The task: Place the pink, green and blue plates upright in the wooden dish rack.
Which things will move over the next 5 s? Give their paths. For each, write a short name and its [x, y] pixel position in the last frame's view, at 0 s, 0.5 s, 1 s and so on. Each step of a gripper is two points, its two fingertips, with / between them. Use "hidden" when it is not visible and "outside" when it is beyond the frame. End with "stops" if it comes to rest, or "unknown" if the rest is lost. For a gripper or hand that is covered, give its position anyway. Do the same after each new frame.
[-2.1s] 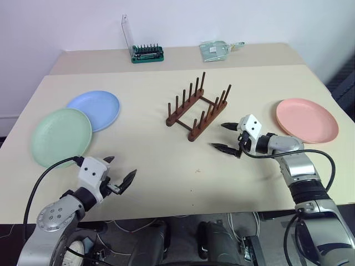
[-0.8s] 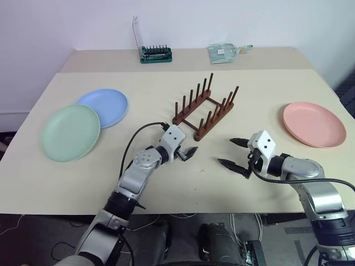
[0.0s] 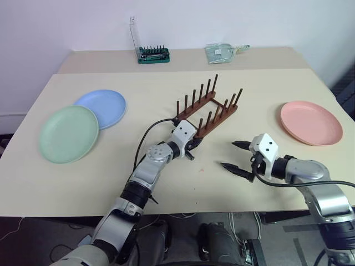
wooden dish rack: [209, 109] [215, 132] [217, 132] [217, 132] [213, 115] [212, 109] stops
pink plate: [312, 123] [313, 124] [312, 123] [312, 123] [306, 121] [306, 121] [307, 119] [300, 103] [258, 60] [242, 63] [242, 69]
left gripper: [196, 134]/[202, 138] [187, 147]/[191, 157] [179, 139]/[186, 160] [194, 161]/[196, 167] [190, 135]/[192, 138] [188, 131]/[191, 134] [210, 144]/[213, 150] [206, 145]/[209, 151] [198, 141]/[201, 147] [194, 140]/[198, 145] [195, 139]/[199, 145]
right gripper: [231, 142]/[220, 163] [242, 152]/[232, 173] [241, 155]/[231, 176] [234, 160]/[233, 162] [235, 135]/[234, 137] [234, 129]/[232, 131] [282, 120]/[277, 127] [278, 110]/[275, 113] [257, 62]/[253, 65] [248, 56]/[245, 58] [248, 58]/[245, 60]

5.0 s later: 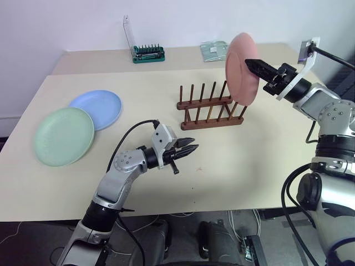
pink plate: [242, 69] [239, 75] [234, 80] [241, 82] [241, 83] [241, 83] [241, 83] [237, 81] stops
green plate: [64, 136] [61, 138] [56, 140] [63, 136] [67, 130] [74, 120] [128, 64] [156, 65] [157, 65] [157, 65] [160, 65]
blue plate: [94, 110] [91, 112] [86, 113] [93, 110] [94, 109] [94, 109] [94, 109] [87, 111] stops
left gripper: [195, 139]/[199, 145] [150, 120]/[164, 125] [93, 96]/[119, 99] [34, 156]/[58, 143] [34, 161]/[48, 150] [47, 145]/[49, 142] [90, 80]/[92, 77] [121, 80]/[124, 76] [120, 79]/[122, 75] [120, 78]/[122, 75] [124, 82]/[126, 80]
right gripper: [248, 58]/[245, 60] [229, 64]/[224, 76] [203, 73]/[197, 98] [181, 99]/[177, 120] [177, 107]/[173, 129] [179, 112]/[174, 135] [153, 86]/[150, 122] [153, 96]/[155, 107] [156, 96]/[157, 100] [162, 93]/[164, 102] [168, 100]/[170, 103]

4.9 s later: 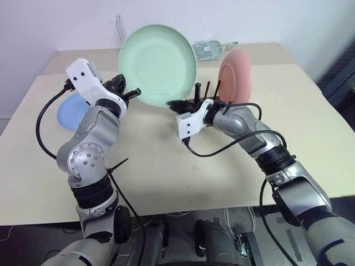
green plate: [158, 65] [170, 63] [182, 60] [193, 64] [202, 64] [206, 80] [204, 85] [207, 84] [207, 85] [206, 85] [204, 85]
blue plate: [85, 111] [84, 112] [82, 112] [82, 112] [82, 112] [82, 112] [80, 112] [83, 111] [83, 110] [99, 89] [125, 64]
left gripper: [120, 78]/[122, 74] [136, 101]/[143, 104] [152, 123]/[164, 134] [169, 131]/[182, 146] [177, 136]/[189, 151] [177, 136]/[189, 151] [151, 115]/[170, 126] [65, 120]/[83, 112] [62, 129]/[67, 123] [70, 103]/[72, 99] [91, 77]/[93, 73]
right gripper: [166, 103]/[169, 106] [176, 88]/[176, 91] [186, 73]/[183, 76] [195, 63]/[191, 65] [203, 57]/[200, 59] [204, 57]/[201, 58] [210, 33]/[196, 56] [173, 70]/[164, 99] [164, 89]/[157, 117] [159, 91]/[153, 123] [149, 90]/[149, 113]

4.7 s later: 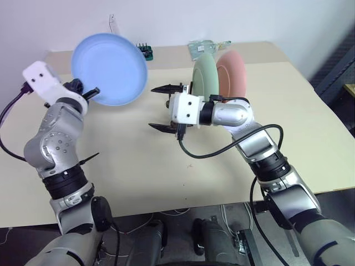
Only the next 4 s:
wooden dish rack: [200, 106] [197, 105] [195, 105] [194, 104] stops
pink plate: [230, 83] [226, 82] [223, 81] [221, 81] [219, 81] stops
green plate: [206, 85] [202, 85] [199, 85] [197, 84] [195, 84] stops
blue plate: [109, 69] [136, 60] [151, 54] [149, 47] [156, 54] [166, 71] [172, 83] [170, 87] [169, 88]
left gripper: [76, 83]/[78, 79] [101, 73]/[103, 69] [70, 55]/[80, 44] [48, 68]/[70, 57] [129, 117]/[148, 126] [139, 121]/[158, 132] [147, 124]/[165, 137] [136, 126]/[155, 139] [114, 133]/[132, 144]
right gripper: [150, 90]/[148, 124] [149, 90]/[150, 106] [148, 89]/[151, 95] [146, 67]/[146, 71] [150, 45]/[146, 47] [162, 49]/[158, 51] [174, 42]/[163, 43] [205, 58]/[187, 65] [243, 108]/[232, 125]

